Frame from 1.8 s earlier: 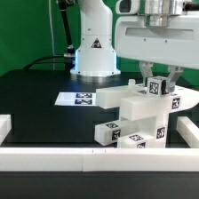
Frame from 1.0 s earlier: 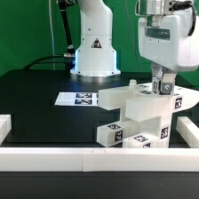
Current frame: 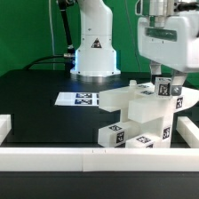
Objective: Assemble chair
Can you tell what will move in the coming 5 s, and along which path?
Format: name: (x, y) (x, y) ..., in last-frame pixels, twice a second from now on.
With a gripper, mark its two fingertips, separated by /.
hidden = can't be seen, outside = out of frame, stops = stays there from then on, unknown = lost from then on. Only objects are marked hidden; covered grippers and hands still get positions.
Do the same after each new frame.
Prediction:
white tagged cube nut: (164, 87) (165, 88) (165, 88) (165, 88) (160, 87) (158, 87) (158, 86) (160, 86) (161, 86) (163, 86) (165, 87)
gripper: (157, 85)/(174, 93) (149, 86)/(180, 93) (145, 87)/(181, 92) (142, 88)/(180, 90) (151, 89)/(167, 90) (152, 89)/(167, 90) (154, 88)/(167, 91) (156, 88)/(166, 91) (160, 88)/(165, 92) (163, 88)/(165, 92) (168, 88)/(166, 93)

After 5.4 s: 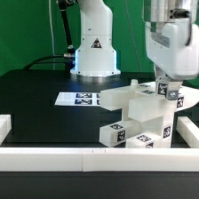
white chair assembly: (150, 113) (150, 113) (150, 113) (149, 113) (148, 113) (148, 113) (150, 112) (154, 112) (156, 112) stops
gripper: (163, 87)/(169, 97) (154, 88)/(180, 96) (149, 89)/(183, 95) (145, 90)/(182, 93) (153, 91)/(169, 92) (154, 91)/(169, 93) (155, 90)/(168, 93) (158, 90)/(168, 93) (157, 89)/(169, 94) (151, 74)/(175, 80) (151, 69)/(175, 74)

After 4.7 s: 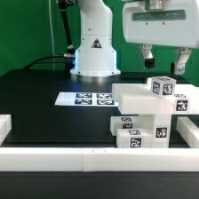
gripper: (151, 68)/(175, 73) (151, 70)/(175, 74) (152, 67)/(180, 69) (152, 67)/(184, 69) (152, 64)/(186, 64) (151, 64)/(182, 63) (148, 66)/(177, 64) (145, 69)/(173, 68) (136, 79)/(164, 79) (130, 84)/(158, 84) (131, 96)/(157, 97)

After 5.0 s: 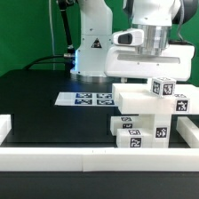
white tagged cube nut: hidden hidden hidden hidden hidden hidden (147, 73) (147, 60) (144, 60) (144, 62) (146, 63)
gripper: (131, 96)/(157, 97) (132, 102)/(158, 104) (131, 107)/(157, 109) (131, 107)/(157, 110) (138, 108)/(149, 109) (140, 100)/(151, 101) (142, 74)/(154, 74) (141, 63)/(153, 63) (138, 64)/(150, 63) (137, 64)/(149, 63) (139, 67)/(152, 66)

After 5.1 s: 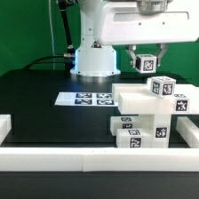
white tagged cube nut: (163, 87) (163, 87) (163, 87) (164, 87) (165, 87) (166, 87) (168, 87) (169, 87) (169, 87) (168, 87) (167, 87)
white tagged cube nut: (146, 63) (149, 67) (150, 70) (150, 72) (150, 75) (149, 76) (148, 76) stops
gripper: (139, 67)/(152, 66) (141, 70)/(154, 70) (143, 73)/(155, 73) (143, 74)/(156, 74) (143, 77)/(156, 77) (140, 79)/(153, 79) (140, 79)/(153, 79) (140, 79)/(153, 79) (140, 79)/(154, 80) (142, 78)/(154, 81) (137, 77)/(160, 82)

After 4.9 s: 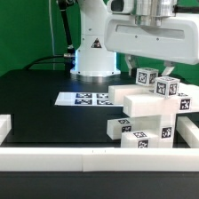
gripper: (137, 77)/(160, 82) (133, 77)/(166, 81) (132, 79)/(165, 80) (131, 80)/(161, 78) (136, 80)/(153, 79) (138, 80)/(151, 80) (138, 79)/(152, 81) (140, 79)/(152, 81) (142, 79)/(153, 82) (144, 79)/(153, 82) (136, 77)/(165, 83)

